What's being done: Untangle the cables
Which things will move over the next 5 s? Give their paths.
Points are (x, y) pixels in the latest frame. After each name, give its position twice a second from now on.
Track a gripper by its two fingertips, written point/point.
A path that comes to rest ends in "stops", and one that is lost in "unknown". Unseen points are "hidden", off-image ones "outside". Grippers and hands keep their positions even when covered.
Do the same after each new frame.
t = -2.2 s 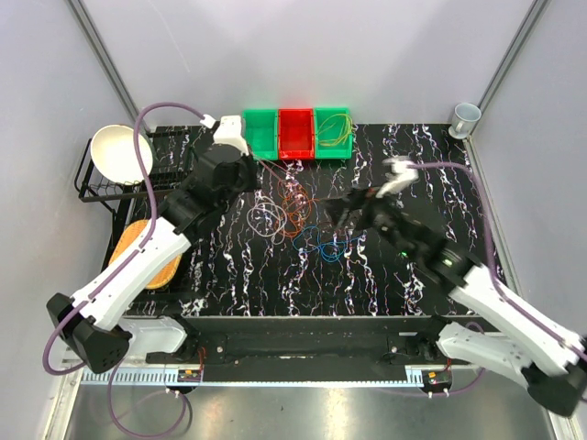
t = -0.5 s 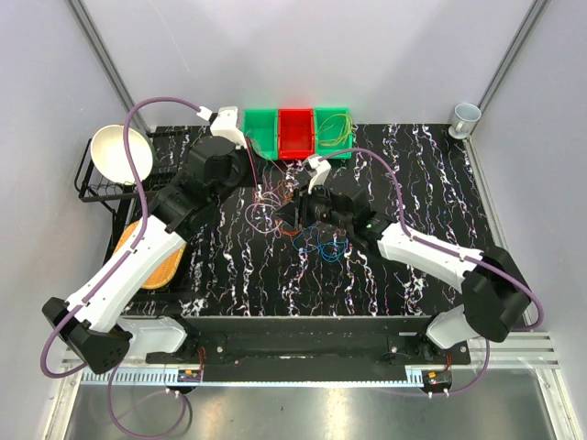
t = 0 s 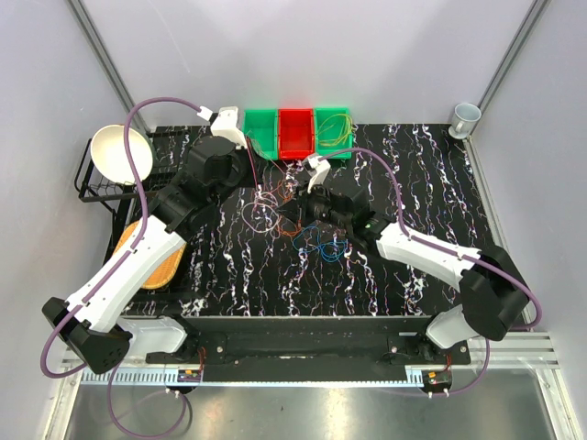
pink cable: (266, 181) (266, 181) (265, 180) (262, 172) (260, 166) (258, 164) (233, 122) (199, 84) (172, 64) (190, 75) (229, 81)
white cable: (260, 215) (260, 215) (258, 215) (260, 211) (262, 207) (264, 206) (282, 189) (318, 193) (362, 216) (379, 216) (383, 211)
robot's left gripper: (266, 161)/(266, 161) (267, 161)/(267, 161) (269, 161)/(269, 161) (268, 159)/(268, 159) (265, 148)/(265, 148) (267, 149)/(267, 149) (233, 103)/(233, 103) (214, 60)/(214, 60) (174, 42)/(174, 42) (199, 60)/(199, 60) (240, 71)/(240, 71)
robot's right gripper: (277, 209)/(277, 209) (274, 211)/(278, 208) (273, 211)/(276, 209) (274, 211)/(274, 211) (273, 218)/(287, 209) (275, 204)/(275, 204) (316, 217)/(316, 217) (374, 216)/(374, 216) (413, 224)/(413, 224) (414, 219)/(414, 219) (407, 218)/(407, 218)

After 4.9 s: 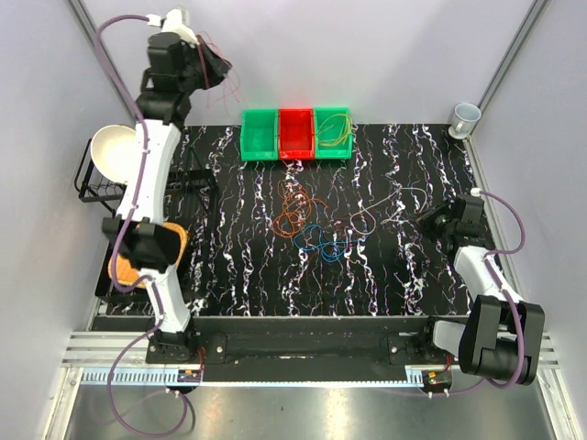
pink cable: (219, 74) (253, 97) (259, 117) (260, 127) (260, 134) stops
white cable: (383, 212) (382, 211) (381, 211) (381, 210) (380, 210) (375, 206) (359, 194) (336, 189) (321, 202) (313, 211) (306, 210)
robot's left gripper: (228, 63)/(228, 63) (254, 91)/(254, 91) (258, 102)/(258, 102) (249, 109)/(264, 106) (245, 114)/(267, 109) (239, 113)/(263, 106) (255, 160)/(278, 156) (266, 189)/(284, 191) (273, 184)/(289, 191) (287, 186)/(304, 196) (298, 184)/(298, 184)
robot's right gripper: (410, 217)/(410, 217) (399, 219)/(399, 219) (395, 215)/(395, 215) (393, 214)/(393, 214) (391, 214)/(391, 214) (383, 203)/(383, 203) (366, 174)/(366, 174) (346, 174)/(346, 174) (330, 187)/(330, 187) (323, 194)/(323, 194) (320, 199)/(320, 199)

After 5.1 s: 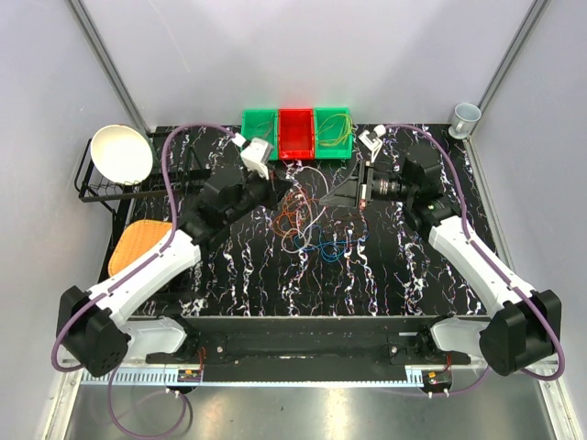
white cable: (305, 210) (286, 216) (288, 247) (286, 244) (287, 242) (288, 241) (289, 235) (289, 221) (289, 202) (295, 168) (295, 139)
robot's left gripper: (291, 182)/(291, 182) (260, 162)/(260, 162) (253, 166)/(272, 170) (251, 208)/(275, 214) (256, 211)/(277, 216) (266, 212)/(281, 216) (280, 211)/(280, 211) (278, 199)/(278, 199) (279, 164)/(279, 164) (286, 121)/(286, 121) (287, 94)/(287, 94)
robot's right gripper: (320, 201)/(320, 201) (307, 226)/(307, 226) (296, 237)/(296, 237) (299, 232)/(299, 232) (300, 229)/(300, 229) (299, 228)/(299, 228) (297, 230)/(297, 230) (292, 231)/(302, 228) (303, 225)/(323, 221) (316, 241)/(339, 241) (331, 249)/(355, 251)

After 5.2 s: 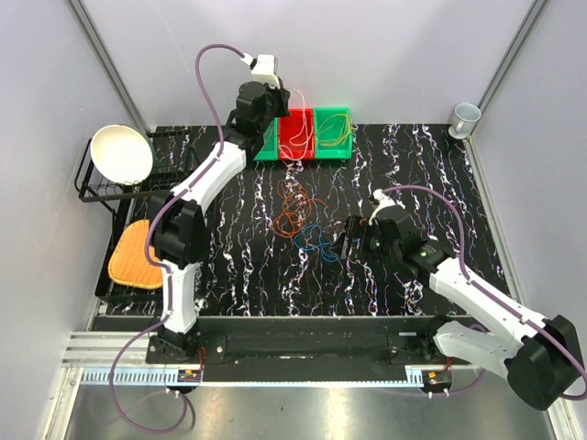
white cable: (295, 130) (297, 117) (296, 128) (292, 136) (291, 133) (291, 130) (291, 132) (295, 136) stops
robot's left gripper: (288, 92)/(288, 92) (286, 77)/(286, 77) (284, 81)/(284, 81) (281, 119)/(281, 119) (278, 105)/(278, 105) (279, 93)/(279, 93) (277, 108)/(281, 106) (270, 117)/(284, 112) (242, 112)/(267, 103) (227, 151)/(251, 140) (246, 192)/(272, 185)

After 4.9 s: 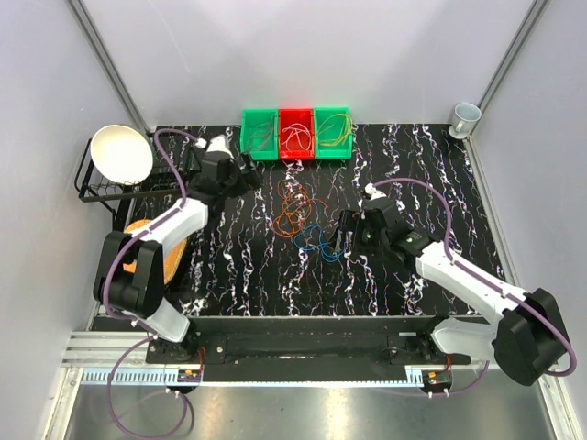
blue cable: (325, 244) (325, 244) (325, 244) (325, 244) (325, 244) (325, 244) (324, 246) (328, 247) (333, 249) (329, 256) (323, 257)
brown cable: (338, 236) (338, 236) (338, 236) (338, 236) (338, 236) (338, 236) (337, 240) (338, 243) (342, 244) (343, 247) (342, 250)
robot's left gripper: (237, 186)/(262, 177) (260, 214)/(286, 212) (284, 234)/(308, 236) (308, 238)/(325, 241) (308, 236)/(322, 239) (315, 235)/(319, 235) (322, 234)/(322, 234) (330, 220)/(330, 220) (338, 207)/(338, 207) (334, 224)/(334, 224) (334, 228)/(334, 228)
robot's right gripper: (329, 244)/(355, 247) (332, 239)/(357, 243) (342, 239)/(369, 246) (349, 237)/(377, 245) (351, 240)/(379, 248) (351, 241)/(379, 249) (349, 242)/(377, 249) (347, 233)/(375, 240) (350, 227)/(375, 230) (346, 236)/(365, 224) (340, 233)/(352, 218)

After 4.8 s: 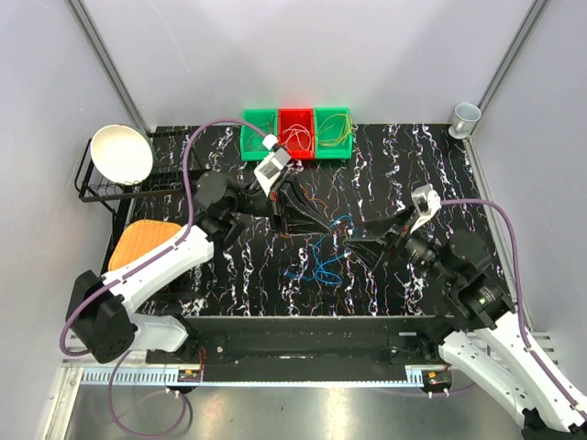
blue cable: (323, 258) (324, 256) (328, 230) (334, 194) (348, 145) (358, 100) (342, 92) (338, 105) (335, 121) (333, 131) (335, 132)
robot's left gripper: (332, 229)/(332, 229) (332, 226)/(332, 226) (316, 187)/(334, 198) (225, 235)/(257, 239) (214, 247)/(247, 252) (210, 246)/(244, 250) stops
robot's right gripper: (344, 239)/(360, 223) (343, 228)/(343, 227) (349, 210)/(349, 210) (344, 171)/(344, 171) (351, 117)/(351, 117) (361, 83)/(361, 83) (349, 74)/(349, 74) (344, 104)/(344, 104) (343, 109)/(343, 109) (334, 124)/(346, 126) (333, 105)/(351, 109)

